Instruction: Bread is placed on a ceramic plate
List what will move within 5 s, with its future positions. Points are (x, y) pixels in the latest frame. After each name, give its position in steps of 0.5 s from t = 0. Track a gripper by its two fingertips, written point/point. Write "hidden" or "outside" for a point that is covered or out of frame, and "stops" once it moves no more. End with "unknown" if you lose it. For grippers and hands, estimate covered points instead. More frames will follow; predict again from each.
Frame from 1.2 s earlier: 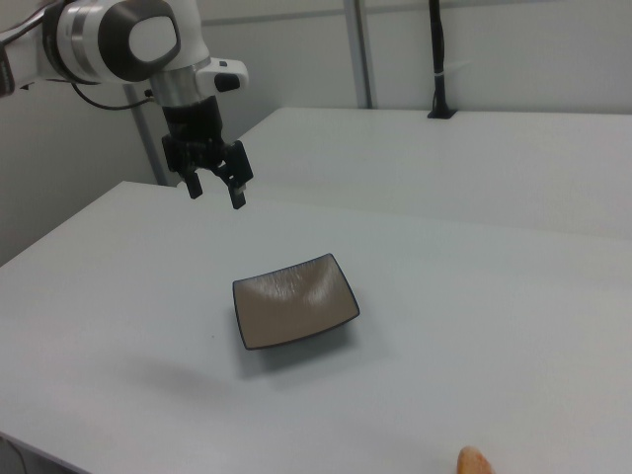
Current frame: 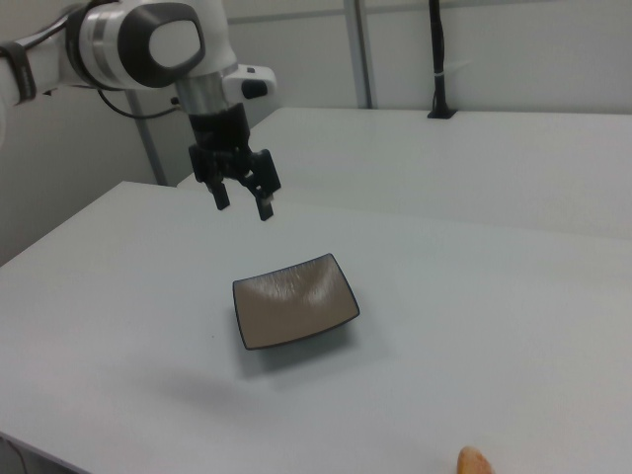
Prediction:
bread roll: (476, 471) (476, 471) (476, 471) (476, 471) (476, 471) (470, 457) (457, 426) (445, 394) (406, 347) (339, 284) (326, 291)
black robot gripper: (223, 207)/(267, 218) (303, 252)/(356, 262) (369, 334)/(433, 345) (421, 417)/(495, 427) (435, 453)/(506, 457) (440, 459)/(505, 461) (436, 426)/(487, 430) (431, 392)/(469, 399) (399, 343)/(428, 352) (336, 278)/(360, 286) (322, 269)/(350, 279)

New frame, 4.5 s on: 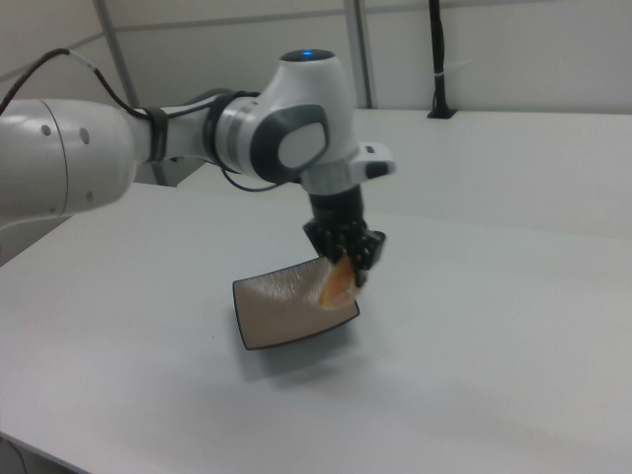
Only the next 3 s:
bread roll: (340, 283) (326, 291) (313, 298) (302, 304) stops
black robot gripper: (337, 278)/(360, 286) (323, 270)/(351, 280) (309, 261)/(341, 273) (291, 251)/(327, 264) (259, 234)/(296, 248) (228, 217)/(265, 231) (202, 203)/(240, 217)

